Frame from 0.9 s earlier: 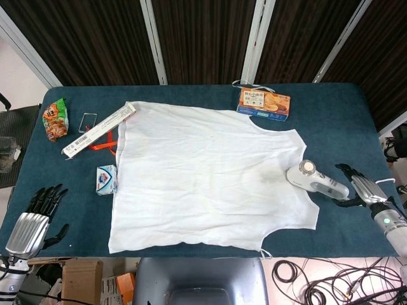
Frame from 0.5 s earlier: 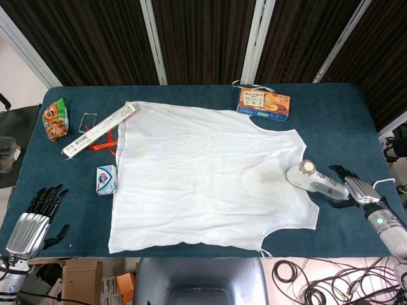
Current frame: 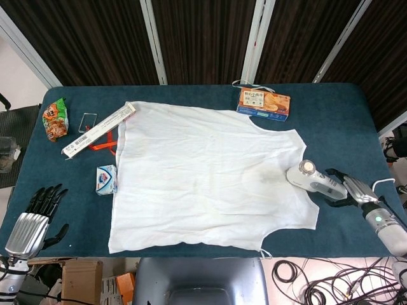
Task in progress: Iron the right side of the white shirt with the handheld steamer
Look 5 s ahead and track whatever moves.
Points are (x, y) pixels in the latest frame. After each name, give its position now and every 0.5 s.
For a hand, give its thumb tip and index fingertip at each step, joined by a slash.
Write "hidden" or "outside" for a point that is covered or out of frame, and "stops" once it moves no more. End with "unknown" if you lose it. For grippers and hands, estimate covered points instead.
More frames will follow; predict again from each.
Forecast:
white handheld steamer: (315, 181) (313, 181) (312, 182) (314, 185) (314, 186) (310, 185) (309, 184) (298, 179) (275, 174) (253, 178) (246, 197)
right robot hand: (325, 200)/(326, 170) (322, 200)/(321, 175) (321, 199)/(320, 177) (321, 198)/(322, 180) (321, 197)/(323, 182) (317, 195)/(322, 181) (316, 191)/(320, 178) (305, 187)/(308, 172) (283, 180)/(284, 166) (260, 182)/(260, 168) (254, 200)/(253, 186)

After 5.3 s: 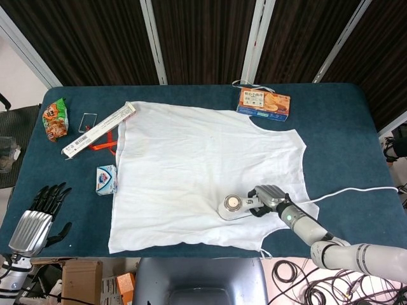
white handheld steamer: (242, 207) (249, 196) (259, 177) (263, 169) (260, 176) (256, 196) (260, 201) (277, 186) (296, 179) (309, 178) (311, 180)
right robot hand: (251, 210)/(249, 195) (258, 199)/(256, 184) (268, 181)/(268, 167) (271, 174)/(272, 159) (268, 181)/(268, 167) (266, 199)/(265, 185) (270, 205)/(268, 190) (286, 191)/(287, 176) (305, 186)/(308, 171) (319, 185)/(322, 171) (321, 189)/(325, 168)

